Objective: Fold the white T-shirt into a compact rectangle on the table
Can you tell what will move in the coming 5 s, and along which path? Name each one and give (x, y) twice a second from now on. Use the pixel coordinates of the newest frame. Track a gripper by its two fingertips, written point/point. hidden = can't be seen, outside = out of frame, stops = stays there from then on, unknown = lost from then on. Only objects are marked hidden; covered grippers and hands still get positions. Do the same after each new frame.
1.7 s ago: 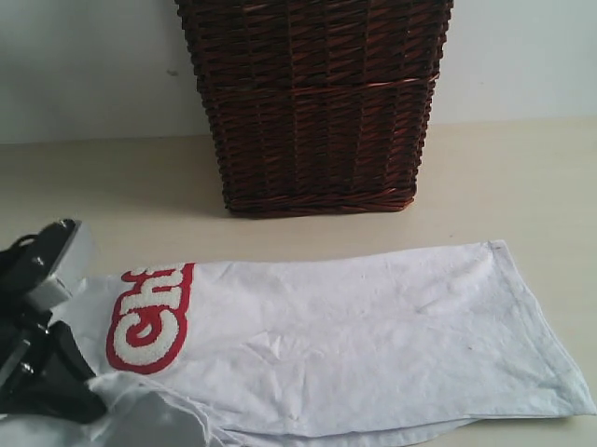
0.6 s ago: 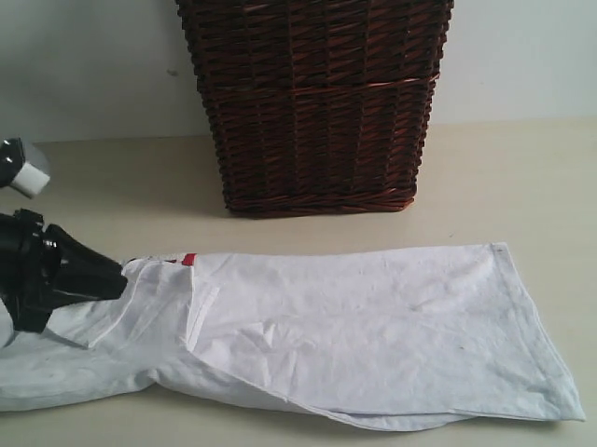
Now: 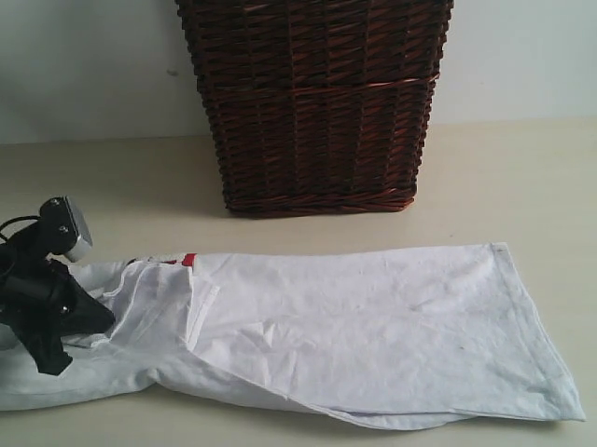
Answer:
robot's left gripper: (110, 322)/(110, 322) (72, 276)/(72, 276) (80, 360)/(78, 380) (75, 328)/(72, 364) (83, 330)/(83, 364) (87, 320)/(90, 352) (92, 318)/(92, 319) (74, 242)/(78, 246) (35, 268)/(44, 313) outside outside

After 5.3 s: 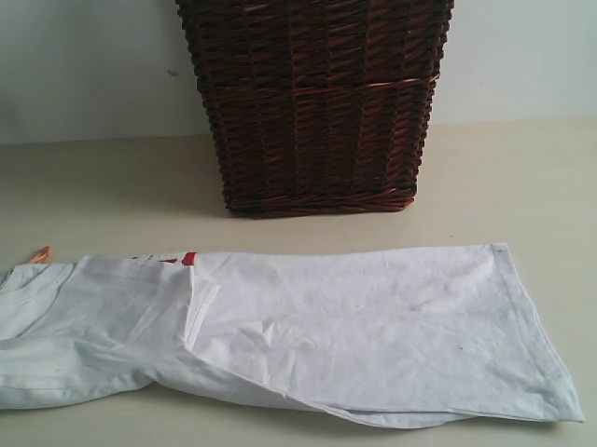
white T-shirt: (295, 333) (295, 333) (295, 333) (286, 333) (265, 333) (216, 339) (198, 342) (179, 336) (118, 323) (111, 319) (121, 303)
robot's left gripper: outside outside/(45, 304) outside/(43, 314) (46, 316)/(58, 316) outside outside outside outside outside outside (43, 205)/(50, 205)

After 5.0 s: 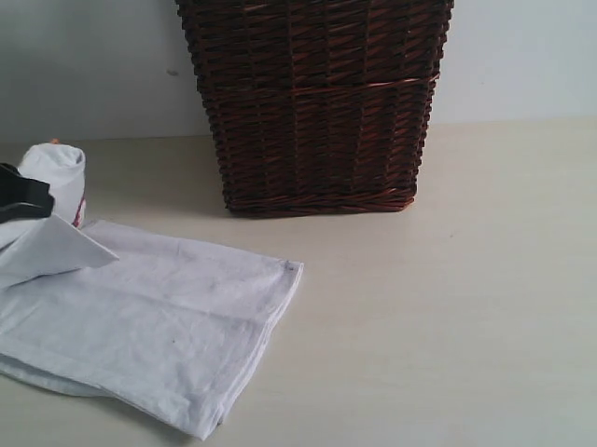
white T-shirt: (121, 303) (147, 310) (206, 325) (231, 339) (231, 343) (231, 338) (229, 347) (227, 359) (224, 372) stops
robot's left gripper: (43, 205)/(50, 205) (115, 220)/(122, 221) (206, 246)/(213, 248) (257, 313)/(280, 325) (237, 240)/(248, 248) (259, 414)/(259, 415) (271, 257)/(271, 257) (165, 335)/(165, 336) (165, 289)/(165, 290) outside outside

